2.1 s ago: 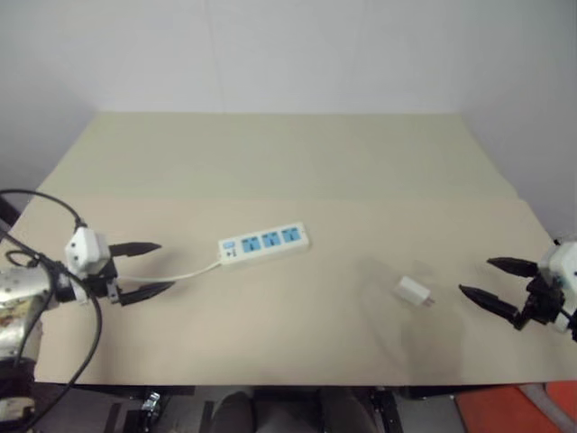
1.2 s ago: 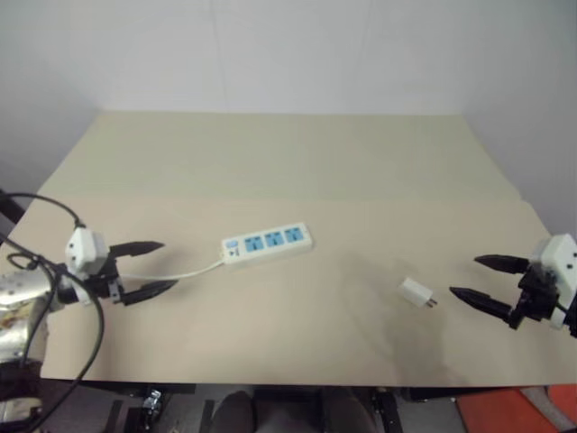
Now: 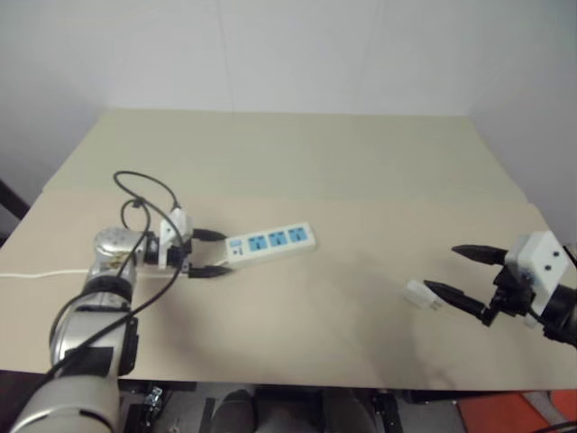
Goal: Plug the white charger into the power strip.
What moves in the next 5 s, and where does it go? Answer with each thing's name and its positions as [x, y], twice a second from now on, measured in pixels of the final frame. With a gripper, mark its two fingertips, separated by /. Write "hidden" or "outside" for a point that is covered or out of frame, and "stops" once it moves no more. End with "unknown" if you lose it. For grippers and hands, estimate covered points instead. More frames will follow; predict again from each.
white power strip with blue sockets: [271, 244] [271, 244] [279, 247] [301, 257] [304, 258] [302, 257] [301, 257] [301, 258] [307, 266] [311, 272] [311, 272]
left gripper: [227, 237]/[233, 270] [240, 235]/[246, 268] [249, 239]/[257, 269] [269, 246]/[276, 278] [275, 245]/[280, 278] [275, 245]/[281, 276] [275, 245]/[281, 274] [275, 246]/[281, 275] [282, 252]/[285, 281] [287, 256]/[287, 287] [286, 256]/[287, 288]
right gripper: [451, 248]/[423, 281] [433, 252]/[406, 286] [424, 257]/[398, 292] [412, 259]/[386, 294] [410, 259]/[384, 292] [407, 258]/[382, 291] [404, 257]/[379, 290] [405, 256]/[381, 289] [419, 254]/[399, 288] [429, 254]/[412, 289] [419, 265]/[403, 297]

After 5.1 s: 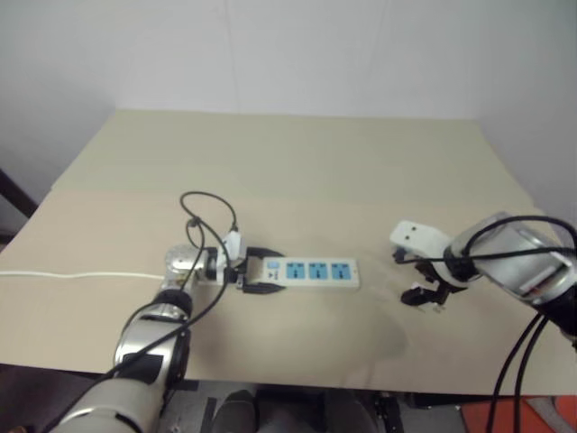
white power strip with blue sockets: [311, 272] [311, 272] [311, 272] [313, 275] [316, 279] stops
white charger: [424, 299] [424, 296] [423, 290] [362, 254] [299, 235] [294, 255] [299, 259] [302, 258] stops
right gripper: [417, 267]/[401, 299] [418, 270]/[402, 296] [418, 276]/[404, 290] [360, 241]/[349, 254] [301, 218]/[295, 232] [297, 239]/[290, 253] [302, 244]/[296, 257] [305, 243]/[299, 257] [308, 244]/[302, 257] stops

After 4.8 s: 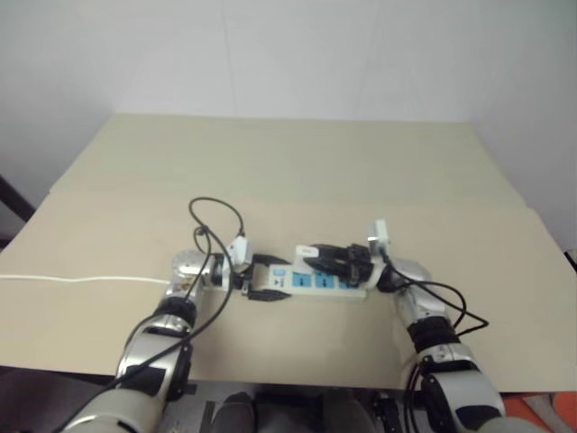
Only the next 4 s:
left gripper: [292, 263]/[292, 295] [292, 263]/[293, 296] [292, 264]/[293, 296] [290, 265]/[291, 297] [289, 265]/[290, 297] [288, 265]/[290, 297] [288, 265]/[291, 298] [295, 264]/[298, 304] [241, 252]/[237, 294]
right gripper: [308, 246]/[303, 260] [307, 249]/[302, 262] [306, 251]/[301, 266] [304, 252]/[299, 267] [301, 252]/[297, 270] [299, 252]/[296, 273] [299, 247]/[296, 283] [307, 249]/[304, 285] [372, 239]/[366, 277]

